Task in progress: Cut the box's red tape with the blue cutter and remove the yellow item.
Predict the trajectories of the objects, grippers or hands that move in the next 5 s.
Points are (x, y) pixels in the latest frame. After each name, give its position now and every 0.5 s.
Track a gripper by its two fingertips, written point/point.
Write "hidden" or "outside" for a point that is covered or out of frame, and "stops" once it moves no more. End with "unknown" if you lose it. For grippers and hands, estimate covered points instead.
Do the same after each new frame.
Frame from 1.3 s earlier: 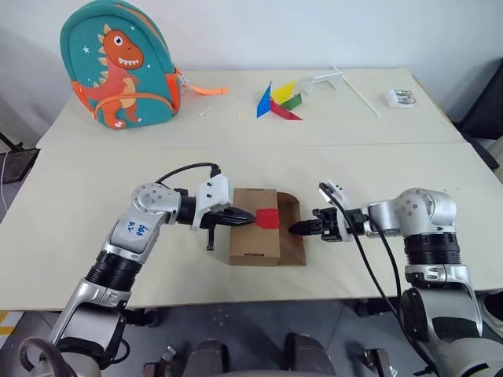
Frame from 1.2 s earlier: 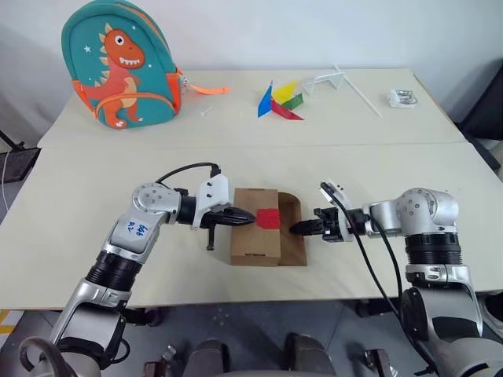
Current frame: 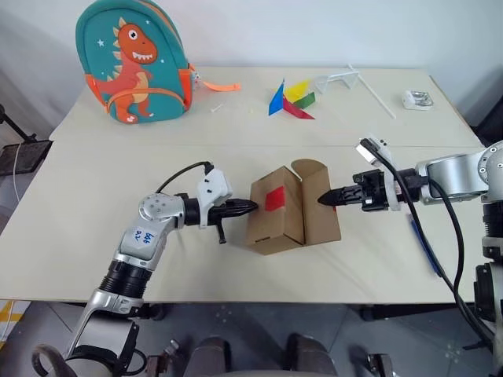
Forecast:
brown cardboard box with red tape: (293, 209) (292, 207) (292, 206) (291, 204) (291, 204) (288, 203) (284, 202) (283, 200) (286, 200) (294, 215) (296, 217)
yellow plush toy: hidden hidden hidden hidden hidden hidden hidden (260, 218) (258, 218) (252, 236) (256, 239)
left gripper: (257, 204)/(258, 207) (257, 211)/(258, 214) (258, 221)/(258, 223) (257, 228)/(257, 230) (248, 196)/(248, 199) (272, 203)/(272, 206) (255, 206)/(256, 209) (240, 210)/(240, 212) (238, 210)/(238, 213) (227, 231)/(227, 233) (230, 232)/(230, 234)
right gripper: (319, 199)/(317, 201) (315, 194)/(313, 197) (311, 190)/(309, 192) (307, 186)/(305, 188) (307, 186)/(304, 188) (306, 185)/(303, 188) (305, 183)/(303, 185) (309, 181)/(307, 183) (317, 181)/(315, 184) (332, 194)/(329, 196) (327, 200)/(325, 203)

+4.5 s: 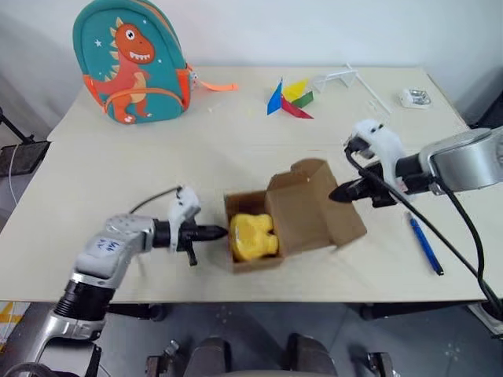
brown cardboard box with red tape: (294, 215) (296, 217) (301, 214) (301, 214) (301, 214) (301, 214) (303, 214) (308, 217) (313, 219) stops
yellow plush toy: (252, 236) (256, 239) (259, 241) (259, 241) (259, 242) (259, 242) (262, 244) (259, 203) (256, 163) (113, 213) (117, 220)
left gripper: (227, 231)/(227, 233) (230, 232)/(230, 234) (217, 226)/(218, 230) (156, 212)/(160, 221) (174, 218)/(183, 235) (218, 226)/(229, 246) (253, 236)/(268, 254) (251, 194)/(261, 205) (248, 152)/(253, 156) (108, 208)/(112, 210) (105, 208)/(126, 220)
right gripper: (332, 194)/(329, 196) (327, 200)/(325, 203) (340, 191)/(334, 198) (387, 153)/(373, 181) (366, 181)/(360, 226) (358, 193)/(354, 245) (351, 202)/(350, 260) (352, 199)/(349, 254) (353, 196)/(349, 249) (305, 196)/(306, 253) (325, 196)/(319, 249)

